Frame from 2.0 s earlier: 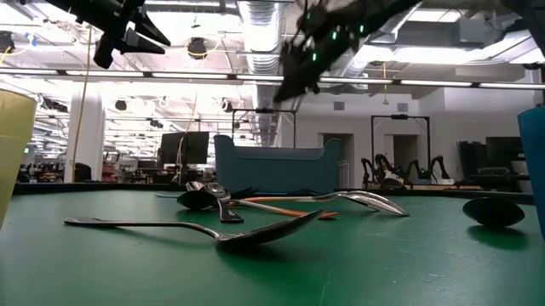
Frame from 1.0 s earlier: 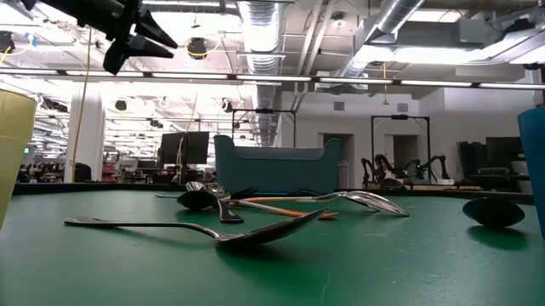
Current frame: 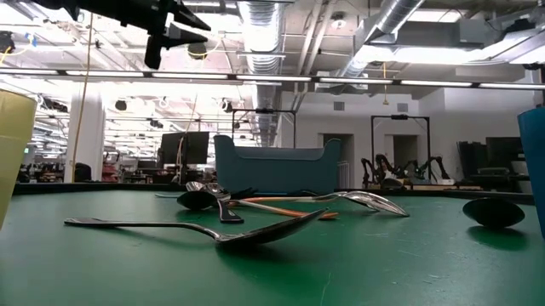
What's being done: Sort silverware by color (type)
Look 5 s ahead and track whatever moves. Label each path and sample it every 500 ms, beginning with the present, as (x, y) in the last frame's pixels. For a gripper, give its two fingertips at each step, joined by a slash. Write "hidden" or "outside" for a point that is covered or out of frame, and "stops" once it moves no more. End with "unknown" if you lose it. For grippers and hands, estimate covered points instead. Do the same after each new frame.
robot's left gripper: (208, 38)/(211, 31) (204, 36)/(207, 28) (202, 37)/(205, 29) (205, 32)/(208, 24) (203, 38)/(206, 30) (217, 36)/(221, 20) (224, 31)/(225, 10) outside outside outside (161, 7)/outside
robot's right gripper: outside outside outside outside outside outside outside (327, 21)/(326, 26) (297, 34)/(297, 40) (285, 75)/(286, 89) (290, 148)/(290, 156)

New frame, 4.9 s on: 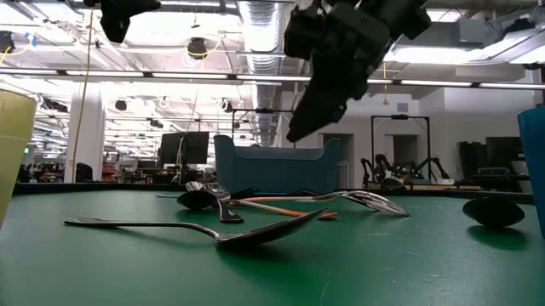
orange-handled spoon: (312, 199) (312, 199) (312, 199) (312, 199) (311, 199) (310, 199) (309, 199) (302, 199) stops
robot's left gripper: (161, 6)/outside (160, 20)/(158, 2) (159, 26)/(158, 9) (159, 27)/(159, 11) (159, 30)/(159, 14) stops
robot's right gripper: (288, 131)/(287, 141) (297, 185)/(297, 187) (304, 193)/(306, 193) (316, 199)/(316, 198) (311, 195)/(310, 195) (335, 206)/(331, 204) (325, 203)/(325, 200) (306, 195)/(310, 193) (308, 195)/(308, 195) (266, 140)/(266, 140) (260, 133)/(260, 136)

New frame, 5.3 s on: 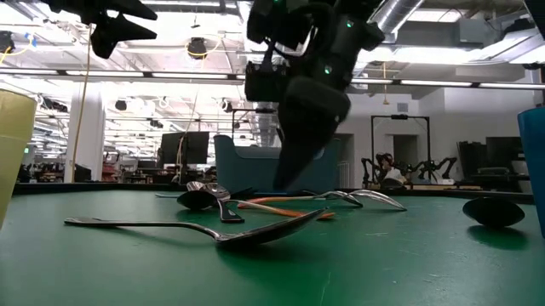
orange-handled spoon: (301, 199) (301, 199) (301, 199) (298, 199) (291, 198) (287, 198) (290, 197) (296, 167) (305, 82) (315, 14) hidden
robot's left gripper: (157, 37)/(158, 21) (157, 37)/(158, 21) (158, 37)/(160, 21) (157, 40)/(161, 25) (157, 40)/(161, 25) (156, 43)/(160, 29) (154, 48)/(158, 34) (154, 47)/(158, 34) (154, 47)/(157, 34) (154, 46)/(157, 33) (156, 50)/(160, 37)
robot's right gripper: (273, 189)/(274, 189) (280, 197)/(277, 192) (291, 196)/(284, 192) (322, 203)/(310, 202) (287, 193)/(275, 190) (264, 209)/(258, 206) (268, 216)/(266, 214) (266, 193)/(266, 193) (263, 82)/(263, 83) outside outside

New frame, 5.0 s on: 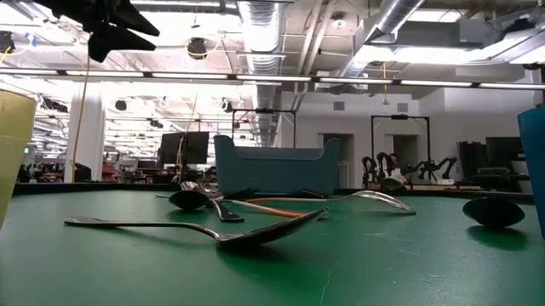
robot's left gripper: (156, 50)/(160, 37) (159, 57)/(164, 46) (164, 67)/(170, 57) (168, 62)/(175, 51) stops
robot's right gripper: outside outside (543, 7)/(541, 9) outside outside outside outside outside outside outside (385, 38)/(382, 59)

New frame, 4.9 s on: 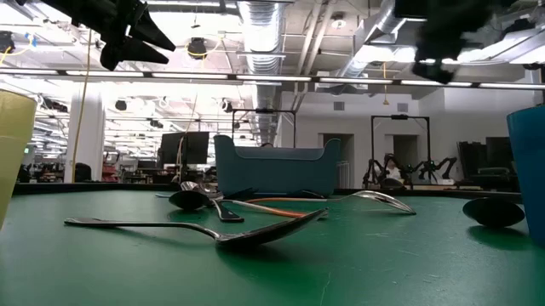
blue-handled spoon: (494, 212) (494, 212) (494, 212) (494, 212) (494, 212) (494, 212) (494, 212) (494, 212) (494, 212) (494, 212) (478, 210)
robot's left gripper: (169, 62)/(175, 51) (169, 62)/(175, 51) (170, 59)/(176, 47) (164, 43)/(168, 30) (163, 42)/(167, 31) (163, 43)/(167, 31) (163, 43)/(167, 31) (163, 43)/(167, 31) (161, 48)/(166, 36) stops
robot's right gripper: (418, 32)/(412, 56) (320, 83)/(322, 97) (227, 89)/(232, 97) (266, 98)/(266, 105) (400, 122)/(385, 128) (481, 169)/(454, 171) outside/(540, 183) (529, 177)/(492, 181) (511, 185)/(476, 188) (505, 202)/(469, 204) (521, 229)/(486, 227)

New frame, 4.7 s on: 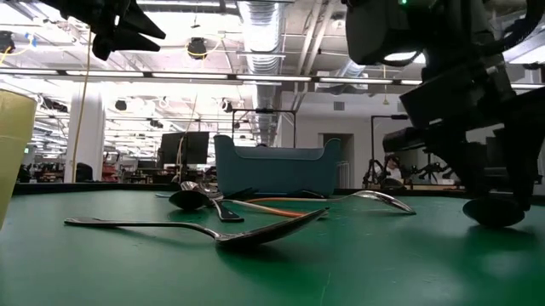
blue-handled spoon: (494, 212) (467, 208) (440, 203) (393, 183) (313, 137) (221, 61) hidden hidden hidden hidden hidden
robot's left gripper: (160, 49)/(165, 39) (159, 50)/(165, 40) (159, 51)/(164, 40) (160, 49)/(165, 38) (162, 46)/(165, 34) (163, 45)/(166, 30) (161, 49)/(165, 34) (155, 58)/(162, 42) (152, 63)/(159, 47) stops
robot's right gripper: (534, 216)/(494, 217) (500, 228)/(479, 226) (487, 224)/(486, 224) (413, 191)/(413, 191) (323, 142)/(323, 142) (219, 68)/(219, 68) outside outside outside outside outside

